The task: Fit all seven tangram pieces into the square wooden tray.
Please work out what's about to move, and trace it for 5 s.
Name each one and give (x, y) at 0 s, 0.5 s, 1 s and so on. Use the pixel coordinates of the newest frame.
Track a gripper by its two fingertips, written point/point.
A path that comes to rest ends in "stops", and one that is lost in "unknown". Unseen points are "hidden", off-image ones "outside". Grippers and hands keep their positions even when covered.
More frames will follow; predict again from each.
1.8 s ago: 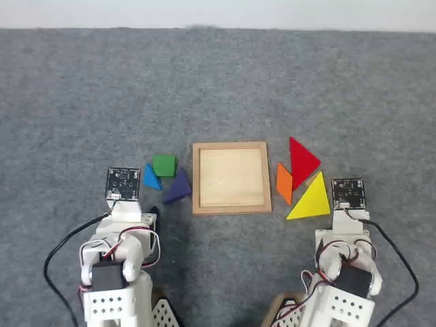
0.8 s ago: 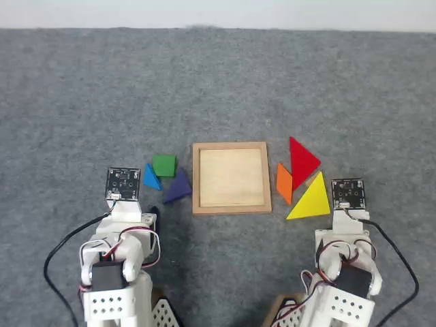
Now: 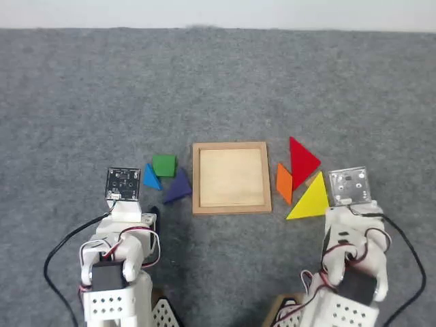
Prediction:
yellow large triangle: (313, 201) (313, 201) (313, 201) (313, 201) (317, 199) (329, 190) (334, 179) (334, 174) (336, 176) (340, 178) (342, 178)
tan small triangle: (315, 183) hidden hidden hidden hidden hidden (315, 181) (315, 181) (319, 181) (326, 180) (328, 180)
right gripper: (337, 219)/(341, 219) (323, 191)/(330, 191) (300, 185)/(309, 187) (307, 188)/(315, 191) (313, 188)/(322, 192) (323, 187)/(332, 190) (335, 179)/(345, 181) (328, 167)/(338, 167) (323, 168)/(333, 166) (326, 175)/(337, 173) (328, 175)/(339, 172)

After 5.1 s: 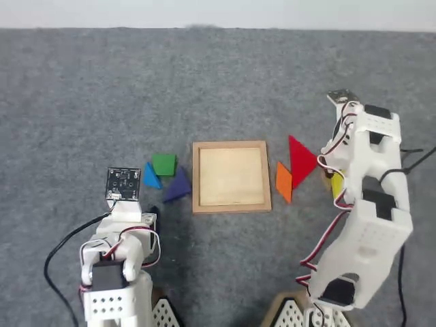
yellow large triangle: (343, 178) (352, 183) (378, 195) (382, 208) (385, 215) (387, 218) (387, 218) (387, 218) (385, 217) hidden hidden
tan small triangle: (329, 180) (339, 183) (364, 186) (358, 186) (358, 186) (358, 186) (358, 186) (358, 186) (358, 186) hidden hidden
right gripper: (328, 174)/(339, 172) (339, 178)/(350, 177) (370, 190)/(381, 190) (372, 203)/(383, 204) (375, 210)/(386, 211) (375, 214)/(386, 215) (377, 212)/(388, 213) (377, 212)/(388, 213) (376, 212)/(386, 213) (359, 197)/(373, 196) (346, 179)/(363, 177)

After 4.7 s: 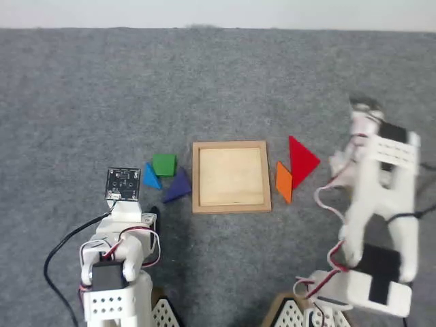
yellow large triangle: hidden hidden (341, 200) (341, 200) (341, 200) (342, 199) (341, 194) (339, 192) (327, 186) (296, 172) (233, 171)
right gripper: (349, 187)/(364, 185) (345, 175)/(362, 172) (340, 171)/(360, 167) (333, 200)/(360, 192) (330, 198)/(361, 189) (331, 197)/(361, 189) (331, 199)/(358, 190) (330, 199)/(355, 187) (318, 192)/(343, 183) (287, 178)/(311, 170) (224, 175)/(249, 168)

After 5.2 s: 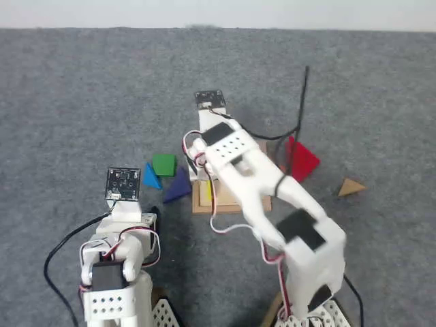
yellow large triangle: (217, 172) (213, 171) (216, 170) (214, 173) (207, 179) stops
red large triangle: (301, 163) (301, 163) (301, 163) (301, 163) (301, 163) (301, 163) (301, 163) (303, 159) (308, 156) (325, 152) (325, 149)
right gripper: (208, 173)/(234, 170) (202, 172)/(230, 172) (216, 161)/(235, 159) (220, 159)/(234, 156) (215, 166)/(225, 163) (236, 159)/(245, 157) (285, 157)/(308, 153) (290, 158)/(314, 154) (298, 156)/(322, 153) (315, 151)/(340, 151) (316, 147)/(341, 148)

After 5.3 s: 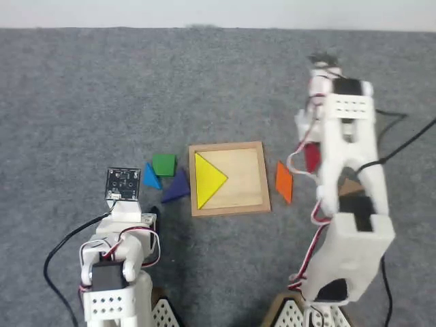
red large triangle: (316, 146) (230, 159) (227, 160) (235, 158) (233, 158) (230, 159) (232, 160) (227, 160) stops
right gripper: (307, 146)/(332, 146) (220, 164)/(238, 148) (217, 165)/(236, 148) (233, 151)/(249, 140) (241, 151)/(250, 145) (235, 158)/(242, 153) (238, 165)/(244, 161) (230, 168)/(236, 164) (267, 177)/(274, 174) (313, 204)/(321, 203) (316, 212)/(329, 209)

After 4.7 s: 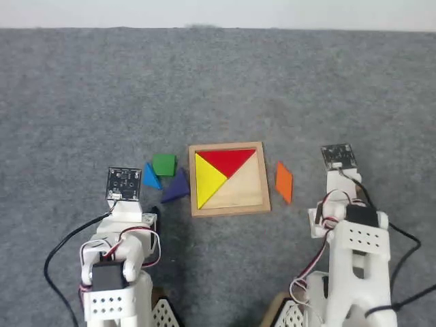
orange parallelogram: (284, 183) (284, 183) (284, 183) (291, 183) (294, 183) (281, 183) (263, 183) (246, 183) stops
right gripper: (326, 219)/(335, 217) (310, 207)/(325, 204) (278, 188)/(299, 184) (277, 183)/(298, 181) (288, 182)/(299, 181) (277, 181)/(286, 181) (259, 182)/(268, 181) (242, 182)/(251, 181) (242, 171)/(257, 169) (253, 165)/(269, 162) (247, 172)/(262, 166)

